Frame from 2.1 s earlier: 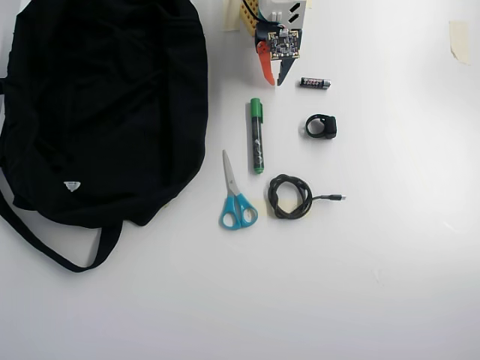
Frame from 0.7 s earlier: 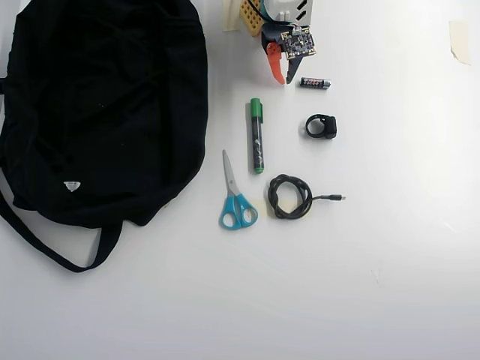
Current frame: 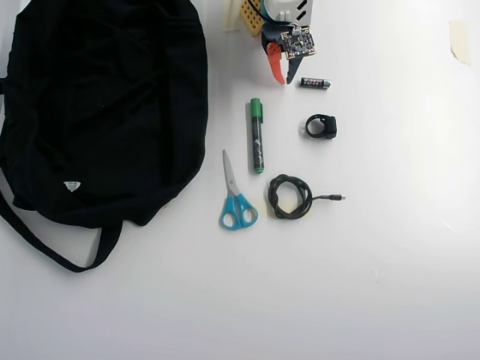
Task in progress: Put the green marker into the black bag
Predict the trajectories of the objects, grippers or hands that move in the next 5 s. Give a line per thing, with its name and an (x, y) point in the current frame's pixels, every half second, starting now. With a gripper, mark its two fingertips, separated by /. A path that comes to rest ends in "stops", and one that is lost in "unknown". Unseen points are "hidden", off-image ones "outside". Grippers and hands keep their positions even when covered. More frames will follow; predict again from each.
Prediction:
gripper: (292, 89)/(292, 89) (308, 115)/(308, 115) (310, 142)/(310, 142) (302, 178)/(302, 178) (304, 190)/(304, 190) (305, 184)/(305, 184) (300, 139)/(300, 139) (297, 124)/(297, 124) (290, 121)/(283, 125) (294, 118)/(272, 131) (292, 126)/(271, 139)

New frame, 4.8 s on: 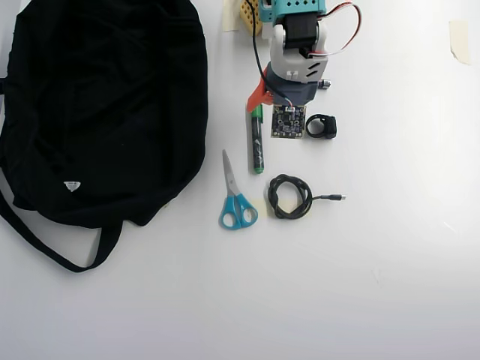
green marker: (257, 136) (257, 136) (257, 136) hidden hidden hidden (278, 103) (165, 57) (98, 57) (113, 81) (113, 81)
gripper: (293, 123)/(271, 136) (288, 135)/(268, 148) (280, 138)/(260, 150) (271, 146)/(257, 153) (271, 147)/(267, 149) (277, 141)/(273, 143) (282, 121)/(277, 123) (170, 82)/(164, 79) (119, 100)/(105, 92) (270, 97)/(270, 97) (292, 99)/(291, 99)

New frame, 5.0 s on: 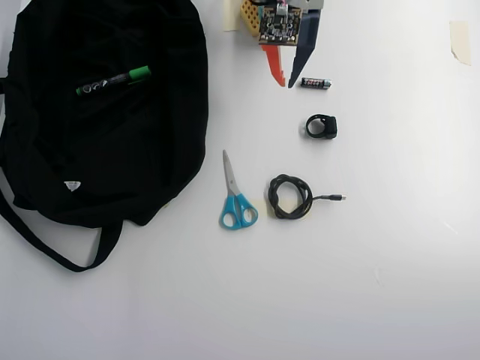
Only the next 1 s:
gripper: (292, 99)/(291, 99) (289, 89)/(288, 89) (286, 86)/(286, 86)

